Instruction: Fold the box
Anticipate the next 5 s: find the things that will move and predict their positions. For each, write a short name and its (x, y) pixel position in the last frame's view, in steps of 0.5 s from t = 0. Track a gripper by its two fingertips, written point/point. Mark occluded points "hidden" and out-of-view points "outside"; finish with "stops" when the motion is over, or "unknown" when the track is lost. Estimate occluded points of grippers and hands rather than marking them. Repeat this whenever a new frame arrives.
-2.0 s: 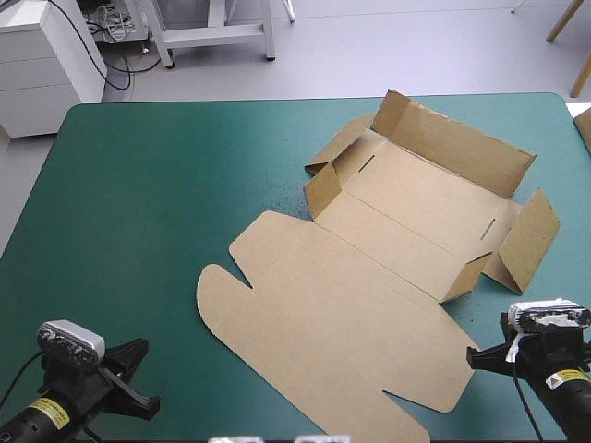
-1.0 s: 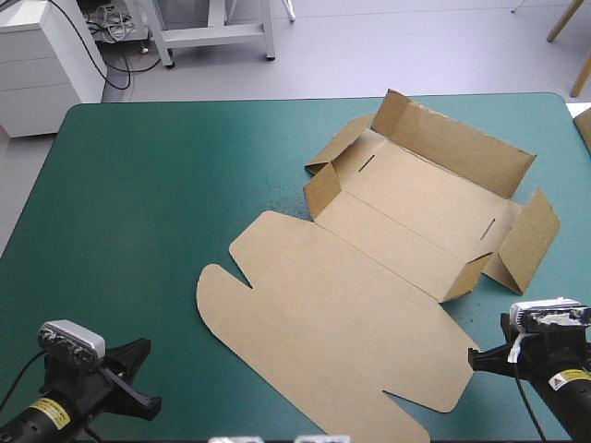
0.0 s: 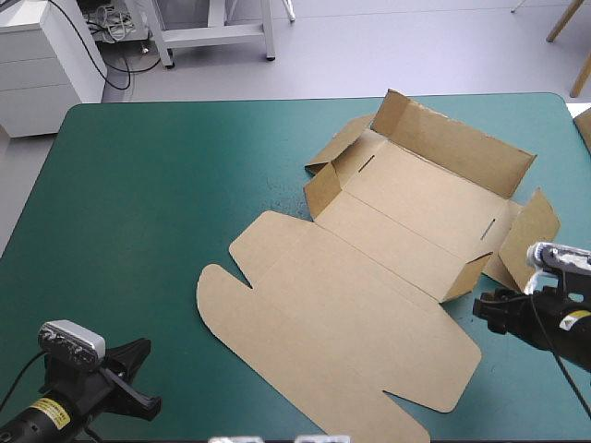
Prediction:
brown cardboard box: (379, 269) (379, 269) (379, 269) (375, 277) (388, 280) (387, 286) (359, 300) (331, 314) (316, 321) stops
right gripper: (475, 308)/(484, 296) (458, 275)/(458, 254) (453, 266)/(445, 236) (462, 268)/(445, 234) (469, 243)/(447, 218) (448, 230)/(428, 210) (392, 243)/(380, 216) (335, 255)/(331, 223) (303, 252)/(312, 204) (300, 229)/(332, 153) (298, 206)/(351, 101)

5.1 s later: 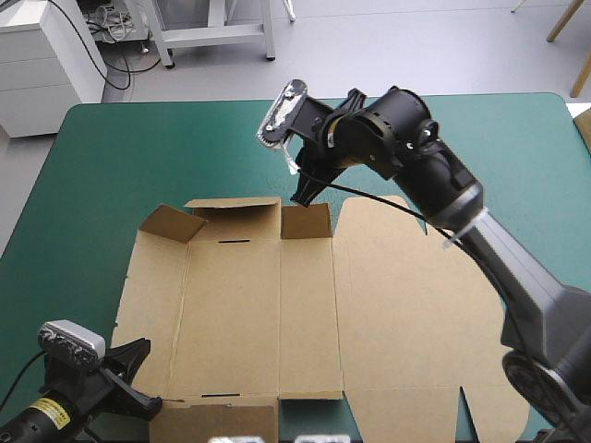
left gripper: (149, 341)/(161, 402) (149, 341)/(161, 402) (149, 341)/(161, 402) (153, 339)/(162, 388) (158, 336)/(165, 370) (163, 324)/(171, 346) (161, 284)/(177, 302) (137, 271)/(153, 284) (132, 285)/(139, 301) (147, 305)/(139, 329) (150, 309)/(137, 335)
right gripper: (297, 202)/(355, 92) (422, 325)/(439, 254) (466, 404)/(470, 332) (471, 418)/(473, 344) stops

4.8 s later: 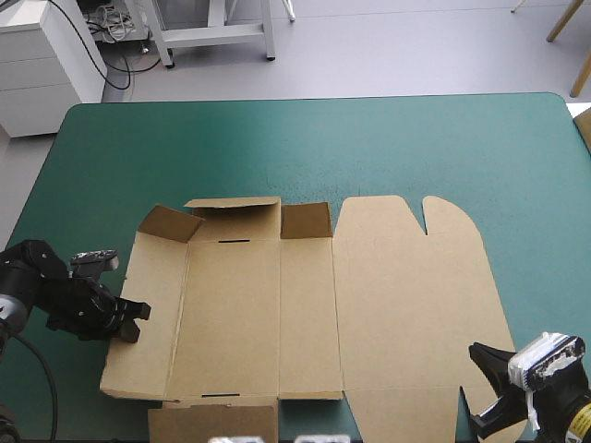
brown cardboard box: (316, 321) (316, 321) (316, 321) (316, 321) (316, 321) (316, 321) (316, 321) (315, 321) (293, 313) (271, 306) (255, 297)
left gripper: (150, 310)/(137, 336) (151, 308)/(138, 334) (151, 310)/(142, 335) (135, 289)/(135, 309) (118, 267)/(127, 283) (125, 271)/(135, 289) (143, 288)/(150, 313) (161, 305)/(165, 336) (150, 284)/(153, 304) (138, 262)/(141, 271) (132, 227)/(143, 243)

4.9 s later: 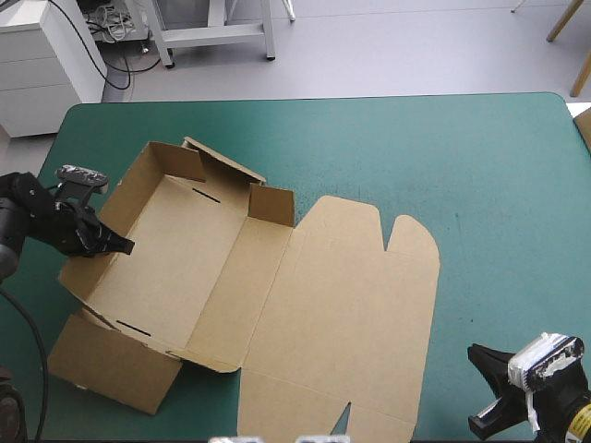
brown cardboard box: (254, 300) (258, 289) (278, 283) (281, 285) (283, 288) (284, 292) (288, 294) stops
left gripper: (129, 246)/(132, 247) (138, 172)/(175, 230) (183, 121)/(218, 222) (197, 130)/(225, 228) (210, 141)/(231, 235) (223, 152)/(236, 242) (228, 155)/(241, 246) stops
right gripper: (470, 422)/(469, 348) (470, 422)/(469, 348) (470, 422)/(469, 348) (470, 421)/(468, 349) (470, 421)/(468, 349) (470, 420)/(467, 350) (459, 389)/(456, 330) (447, 320)/(451, 273) (419, 233)/(437, 196) (391, 181)/(413, 157) (378, 162)/(397, 152)

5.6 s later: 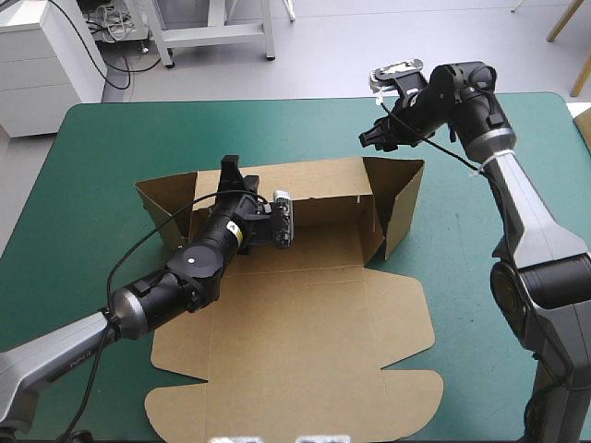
left gripper: (231, 157)/(244, 248) (231, 157)/(244, 248) (231, 157)/(244, 248) (233, 156)/(246, 247) (233, 156)/(246, 247) (233, 156)/(246, 247) (233, 156)/(246, 247) (232, 156)/(246, 247) (237, 162)/(254, 257) (249, 183)/(271, 288) (255, 209)/(277, 321)
right gripper: (361, 139)/(378, 146) (358, 145)/(375, 152) (357, 157)/(373, 164) (363, 195)/(375, 204) (347, 232)/(357, 238) (337, 233)/(363, 230) (338, 237)/(360, 224) stops

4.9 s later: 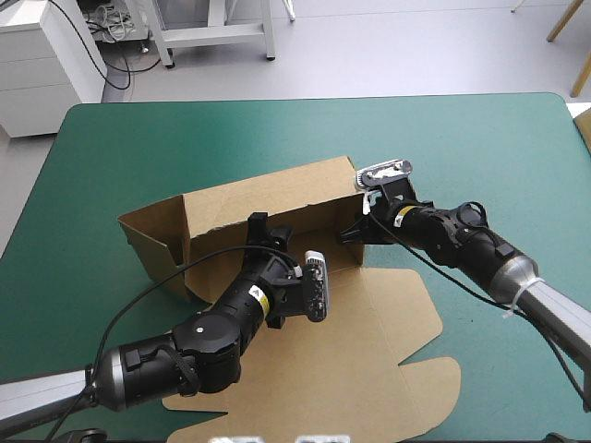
brown cardboard box: (292, 305) (292, 306) (303, 309) (334, 310) (360, 306) (360, 301) stops
left gripper: (260, 214)/(276, 324) (218, 173)/(261, 289) (122, 134)/(211, 237) (77, 203)/(166, 279) (120, 317)/(137, 387) (122, 341)/(137, 407) (127, 341)/(141, 406) (127, 342)/(141, 406) (127, 343)/(141, 406) stops
right gripper: (341, 237)/(360, 224) (339, 237)/(360, 224) (345, 232)/(368, 220) (365, 211)/(390, 204) (382, 184)/(408, 186) (373, 178)/(398, 183) (375, 163)/(396, 173) (384, 162)/(409, 173) (376, 192)/(399, 205) (372, 195)/(400, 207) (374, 191)/(407, 201)

